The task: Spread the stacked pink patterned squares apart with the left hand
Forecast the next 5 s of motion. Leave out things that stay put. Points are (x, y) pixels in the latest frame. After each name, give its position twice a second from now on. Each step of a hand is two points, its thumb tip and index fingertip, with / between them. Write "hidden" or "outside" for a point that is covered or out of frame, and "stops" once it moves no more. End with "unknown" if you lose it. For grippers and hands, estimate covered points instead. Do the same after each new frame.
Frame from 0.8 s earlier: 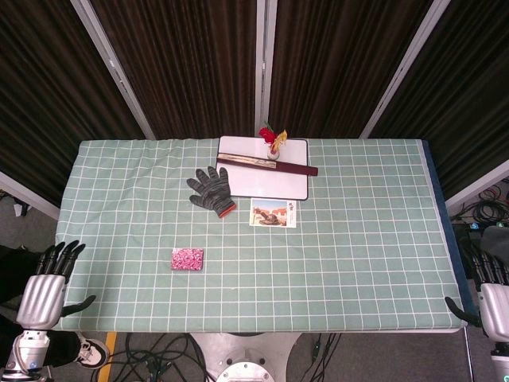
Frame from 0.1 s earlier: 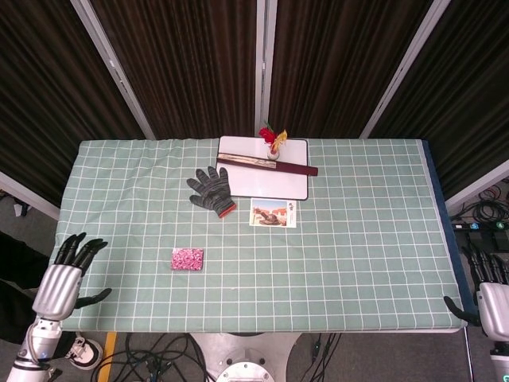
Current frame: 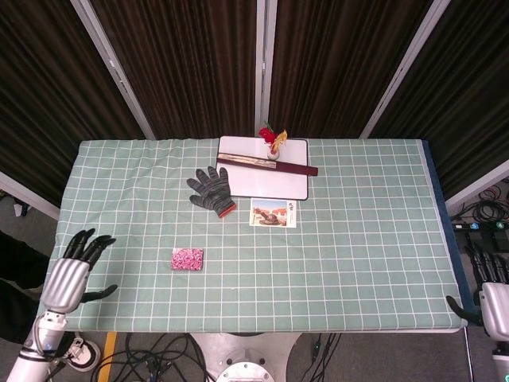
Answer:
pink patterned square: (187, 259) (187, 259) (187, 259) (187, 259) (187, 259) (187, 259) (187, 259) (189, 257) (181, 246) (168, 235) (163, 232)
left hand: (117, 286)/(115, 240) (152, 276)/(157, 234) (177, 276)/(186, 237) (187, 279)/(196, 242) (187, 275)/(196, 241) (187, 271)/(196, 240) (188, 271)/(195, 241) (189, 269)/(194, 241) (182, 259)/(185, 231) (168, 248)/(170, 216) (172, 255)/(176, 217)

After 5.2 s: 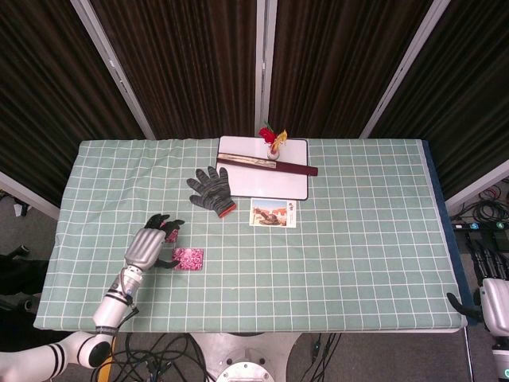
pink patterned square: (187, 259) (187, 259) (187, 259) (187, 259) (187, 259) (186, 258) (185, 257) (177, 255) (154, 260) (150, 265) (152, 264)
left hand: (179, 262)/(185, 222) (188, 274)/(195, 235) (188, 273)/(195, 235) (187, 271)/(193, 235) (187, 271)/(193, 237) (187, 269)/(192, 237) (186, 268)/(190, 236) (177, 266)/(181, 234) (153, 272)/(155, 238) (144, 278)/(145, 238) (137, 274)/(136, 229)

